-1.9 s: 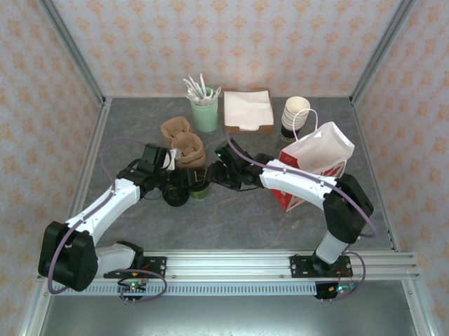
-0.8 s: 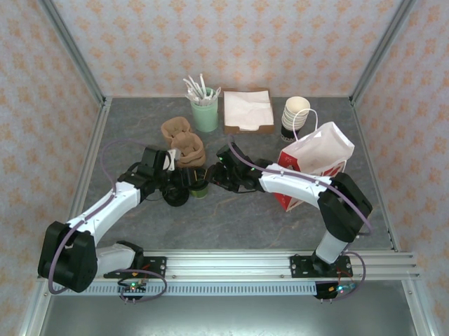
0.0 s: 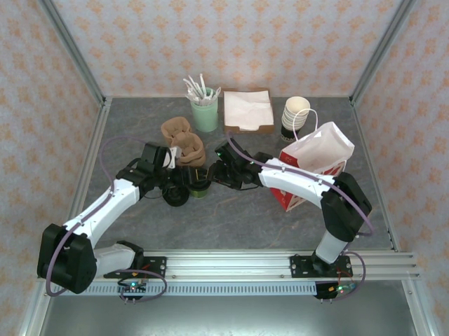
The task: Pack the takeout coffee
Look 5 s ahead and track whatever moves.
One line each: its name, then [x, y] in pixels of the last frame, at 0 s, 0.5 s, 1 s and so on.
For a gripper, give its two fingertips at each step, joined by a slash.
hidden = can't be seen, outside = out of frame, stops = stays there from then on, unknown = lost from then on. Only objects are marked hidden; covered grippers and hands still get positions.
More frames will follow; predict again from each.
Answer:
green cup with black lid: [198, 183] [201, 182] [207, 180] stops
robot's left gripper: [186, 179]/[196, 176] [185, 177]/[196, 174] [185, 177]/[196, 175] [171, 154]/[184, 150] [162, 152]/[175, 146] [162, 153]/[175, 146] stops
robot's right gripper: [211, 176]/[221, 180] [209, 169]/[220, 172] [211, 169]/[221, 172] [211, 155]/[221, 158] [196, 137]/[206, 140] [194, 139]/[204, 142] [194, 141]/[204, 144] [194, 142]/[204, 145] [193, 143]/[201, 145] [192, 142]/[198, 144] [193, 143]/[194, 143]

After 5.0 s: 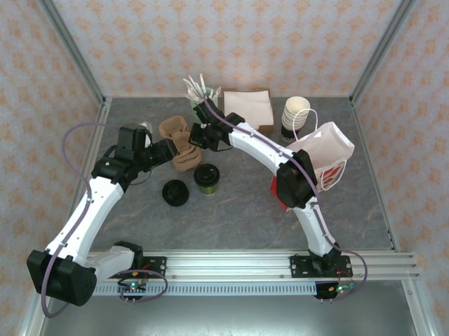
brown pulp cup carrier: [180, 139] [179, 124] [193, 114] [215, 133] [220, 140] [223, 144] [223, 144] [224, 144] [222, 137] [222, 135] [222, 133]
robot's left gripper: [159, 154]/[173, 147] [150, 136]/[166, 132] [164, 115]/[182, 120] [203, 124]/[216, 133] [216, 135]/[228, 144] [211, 132]/[226, 142] [215, 140]/[229, 148] [217, 139]/[228, 146] [213, 136]/[223, 141] [213, 133]/[223, 138] [215, 131]/[224, 136]
robot's right gripper: [193, 143]/[193, 143] [195, 126]/[195, 126] [219, 122]/[219, 122] [242, 142]/[242, 142] [246, 148]/[246, 148] [246, 147]/[246, 147] [247, 149]/[247, 149] [247, 148]/[247, 148] [259, 145]/[275, 144] [332, 153]/[352, 164] [322, 161]/[335, 174]

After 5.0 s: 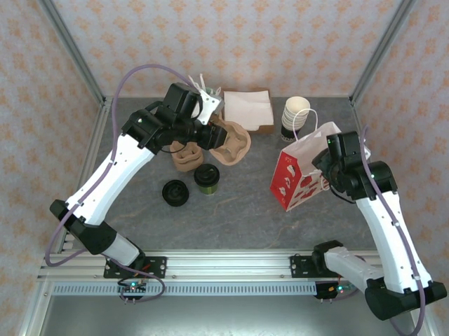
brown pulp cup carrier: [222, 133] [227, 128] [248, 146] [251, 156] [253, 167] [255, 173] [252, 172] [248, 171] [245, 168] [243, 166] [241, 166]
red and white paper bag: [311, 167] [304, 162] [277, 176] [270, 178] [262, 179] [258, 181] [257, 181] [256, 181] [256, 180] stops
robot's left gripper: [215, 131]/[224, 136] [220, 122]/[230, 129] [245, 135]/[253, 145] [254, 154]/[261, 164] [253, 161]/[259, 171] [254, 170]/[260, 180] [248, 171]/[254, 178] [244, 168]/[250, 175] [241, 167]/[248, 174] [237, 163]/[245, 168] [236, 162]/[245, 167]
robot's right gripper: [322, 161]/[336, 174] [319, 164]/[319, 164] [296, 168]/[296, 168] [283, 170]/[283, 170] [275, 168]/[275, 168] [273, 170]/[273, 170] [270, 172]/[270, 172] [269, 174]/[269, 174] [268, 175]/[268, 175] stops

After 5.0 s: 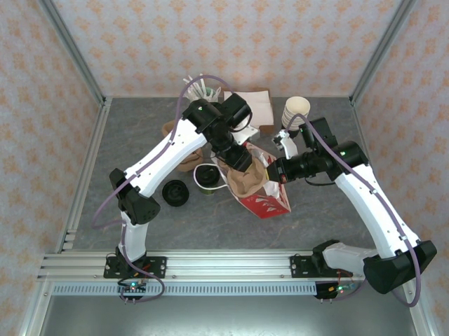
brown pulp cup carrier: [241, 166] [241, 163] [244, 166] [251, 172] [253, 174] [256, 174] [256, 173] [256, 172] [260, 174] [261, 177] [262, 179]
red and white paper bag: [253, 178] [251, 178] [254, 178] [257, 182] [257, 183] [261, 181] stops
robot's left gripper: [236, 162]/[245, 167] [235, 159]/[243, 165] [240, 161]/[247, 169] [248, 165]/[254, 174] [251, 167]/[256, 176] [252, 169]/[257, 179] [252, 168]/[257, 178] [254, 169]/[257, 179] [255, 171]/[258, 181] [256, 174]/[258, 184] [258, 176]/[260, 186]
robot's right gripper: [265, 175]/[266, 175] [265, 172]/[265, 172] [270, 170]/[270, 170] [273, 170]/[273, 170] [273, 171]/[273, 171] [277, 173]/[278, 173] [279, 170]/[281, 171] [282, 172]/[283, 172] [289, 171]/[289, 171] stops

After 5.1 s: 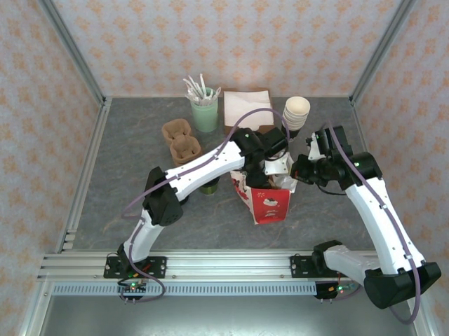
brown pulp cup carrier: [262, 179] [262, 178] [261, 176] [260, 179] [260, 181] [262, 180] [263, 183] [262, 187] stops
robot's left gripper: [258, 176]/[260, 186] [257, 177]/[260, 186] [255, 174]/[259, 183] [255, 175]/[260, 184] [256, 176]/[260, 186] [254, 177]/[256, 186] [254, 179]/[256, 189] [255, 182]/[256, 192] [255, 181]/[256, 194] stops

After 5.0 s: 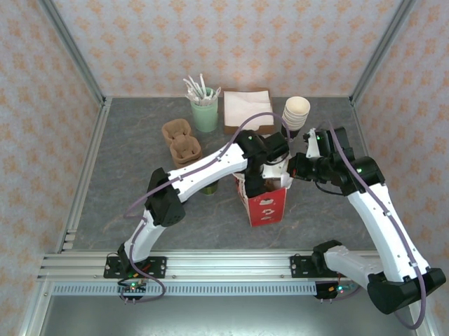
robot's left gripper: [251, 172]/[256, 195] [247, 168]/[253, 192] [243, 161]/[250, 186] [248, 158]/[255, 182] [256, 144]/[270, 167] [243, 112]/[266, 131] [190, 112]/[220, 123] [161, 144]/[191, 147] [155, 146]/[184, 146] [146, 146]/[175, 142] [152, 152]/[179, 148]
robot's right gripper: [289, 167]/[289, 167] [288, 164]/[288, 164] [287, 162]/[287, 162] [291, 168]/[291, 168] [292, 169]/[292, 169] [289, 166]/[295, 168] [290, 151]/[305, 156] [291, 146]/[305, 151] [283, 147]/[300, 153] [285, 142]/[301, 149] [279, 141]/[287, 145]

